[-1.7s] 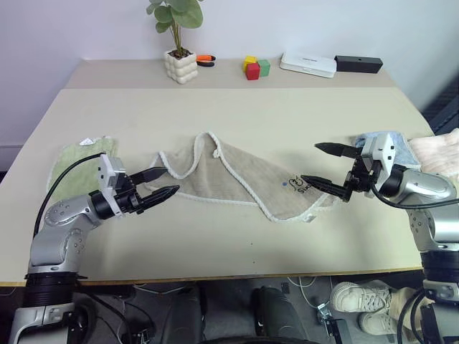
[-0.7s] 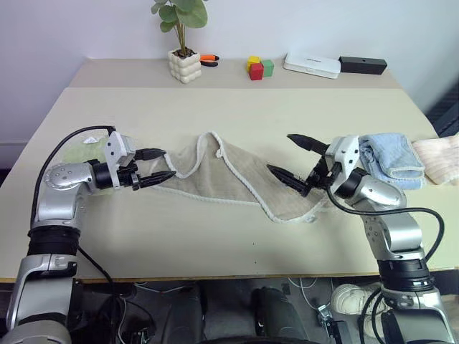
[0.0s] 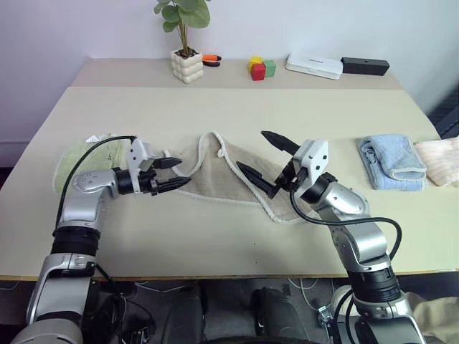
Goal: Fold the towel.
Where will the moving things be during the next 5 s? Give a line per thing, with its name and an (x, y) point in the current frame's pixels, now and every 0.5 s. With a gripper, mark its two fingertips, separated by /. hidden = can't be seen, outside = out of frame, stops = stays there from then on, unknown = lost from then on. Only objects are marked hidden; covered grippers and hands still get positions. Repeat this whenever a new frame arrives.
beige towel with white trim: (239, 178) (239, 178) (239, 177) (240, 177) (240, 177) (240, 175) (245, 170) (241, 151) (224, 111) (225, 148) (227, 174)
left gripper: (182, 161)/(191, 178) (179, 156)/(187, 169) (176, 151)/(182, 159) (175, 150)/(180, 153) (177, 151)/(182, 154) (178, 149)/(183, 152) (175, 136)/(180, 138) (165, 118)/(170, 121) (144, 96)/(150, 98) (130, 147)/(134, 151) (121, 191)/(124, 195)
right gripper: (260, 132)/(236, 161) (268, 153)/(249, 185) (276, 175)/(262, 208) (283, 195)/(275, 230) (279, 208)/(275, 225) (277, 205)/(276, 210) (288, 153)/(286, 157) (297, 121)/(294, 125) (303, 121)/(301, 124) (318, 170)/(316, 175) (335, 195)/(334, 200)

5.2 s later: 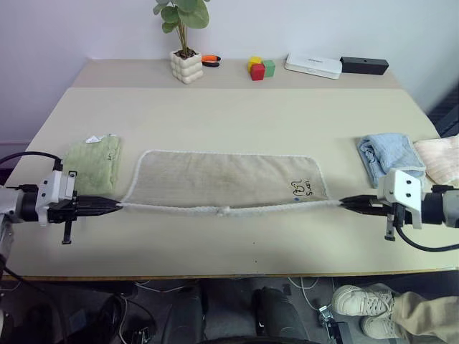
beige towel with white trim: (227, 181) (228, 178) (230, 174) (232, 169) (231, 168) stops
left gripper: (120, 203)/(123, 207) (131, 157)/(136, 161) (138, 150)/(142, 154) (144, 144)/(148, 148) (145, 141)/(149, 144) (138, 133)/(152, 149) (155, 109)/(166, 117) (186, 133)/(190, 134) (152, 145)/(155, 147) (163, 120)/(187, 128) (171, 134)/(179, 161)
right gripper: (340, 200)/(339, 205) (325, 171)/(324, 176) (324, 159)/(323, 164) (323, 148)/(321, 152) (315, 148)/(314, 152) (318, 141)/(308, 160) (296, 129)/(288, 141) (279, 142)/(275, 144) (306, 153)/(302, 155) (329, 133)/(302, 133) (320, 173)/(321, 179)

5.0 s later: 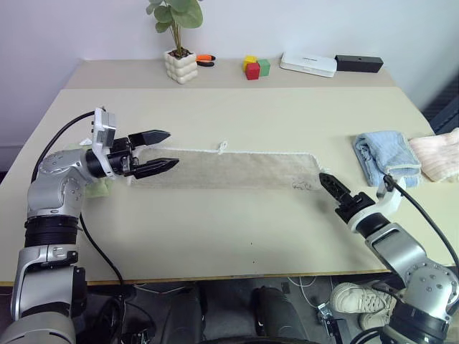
beige towel with white trim: (227, 168) (227, 168) (227, 168) (229, 168) (226, 169) (223, 169) (219, 169) stops
left gripper: (171, 134)/(179, 161) (172, 141)/(179, 169) (169, 141)/(177, 171) (166, 139)/(176, 168) (163, 140)/(174, 170) (161, 142)/(173, 172) (159, 142)/(172, 173) (159, 141)/(172, 172) (160, 141)/(173, 171) (161, 147)/(174, 176) (154, 158)/(169, 174)
right gripper: (320, 173)/(321, 179) (314, 170)/(316, 179) (311, 168)/(315, 178) (319, 169)/(318, 173) (289, 167)/(288, 171) (260, 166)/(258, 169) (237, 164)/(234, 167) (243, 151)/(238, 154) (248, 137)/(243, 141) (246, 147)/(242, 150) (240, 154)/(232, 164)

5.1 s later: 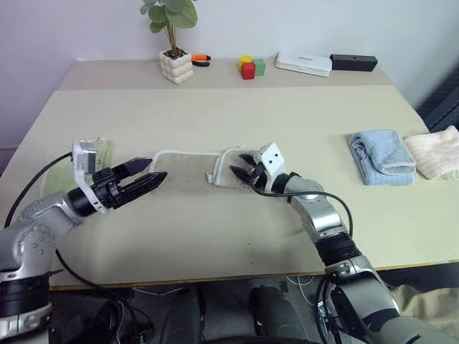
beige towel with white trim: (217, 171) (217, 171) (220, 171) (223, 172) (237, 169) (249, 168) (251, 170) stops
left gripper: (153, 160)/(168, 173) (159, 185)/(165, 184) (164, 183)/(169, 183) (163, 179)/(166, 179) (183, 154)/(187, 154) (244, 166)/(247, 168) (272, 164)/(276, 166) (260, 149)/(268, 152) (243, 133)/(249, 134) (238, 146)/(241, 147) (228, 155)/(232, 156)
right gripper: (239, 155)/(229, 166) (268, 149)/(255, 181) (273, 150)/(261, 183) (273, 150)/(262, 184) (299, 147)/(289, 175) (308, 154)/(298, 183) (315, 158)/(301, 184) (302, 142)/(286, 163) (283, 130)/(271, 138) (262, 149)/(258, 151) (272, 158)/(268, 160)

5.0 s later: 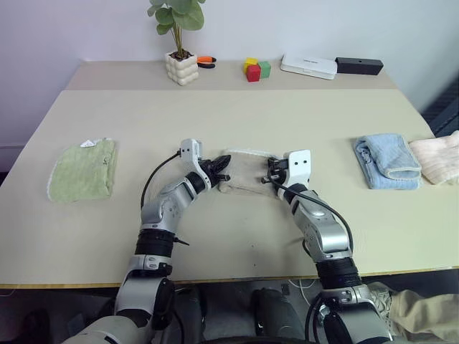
beige towel with white trim: (250, 171) (250, 171) (250, 171) (247, 171) (243, 171) (266, 159) (358, 122) (372, 134) (387, 147) (391, 149) (392, 149)
left gripper: (228, 155)/(232, 156) (210, 150)/(230, 150) (195, 137)/(209, 151) (188, 138)/(201, 157) (183, 140)/(195, 164) (185, 137)/(196, 165) (203, 127)/(212, 154) (205, 128)/(214, 155) (208, 129)/(217, 156) stops
right gripper: (272, 158)/(268, 160) (306, 146)/(279, 148) (275, 160)/(280, 163) (266, 160)/(271, 166) (258, 168)/(262, 173) (279, 159)/(281, 164) (370, 122)/(368, 128) (382, 139)/(380, 145) (394, 156)/(393, 162) (409, 147)/(404, 158) (451, 128)/(444, 138)

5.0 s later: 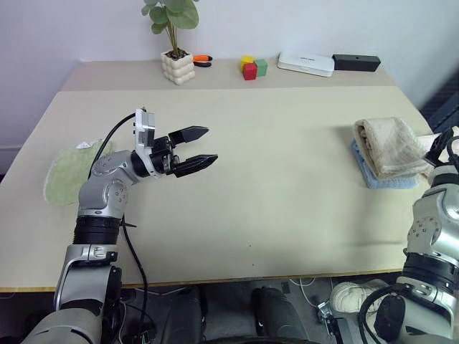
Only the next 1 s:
left gripper: (209, 129)/(218, 156) (178, 138)/(189, 164) (176, 159)/(187, 186)
right gripper: (451, 128)/(444, 138) (304, 143)/(285, 163) (288, 147)/(276, 173)

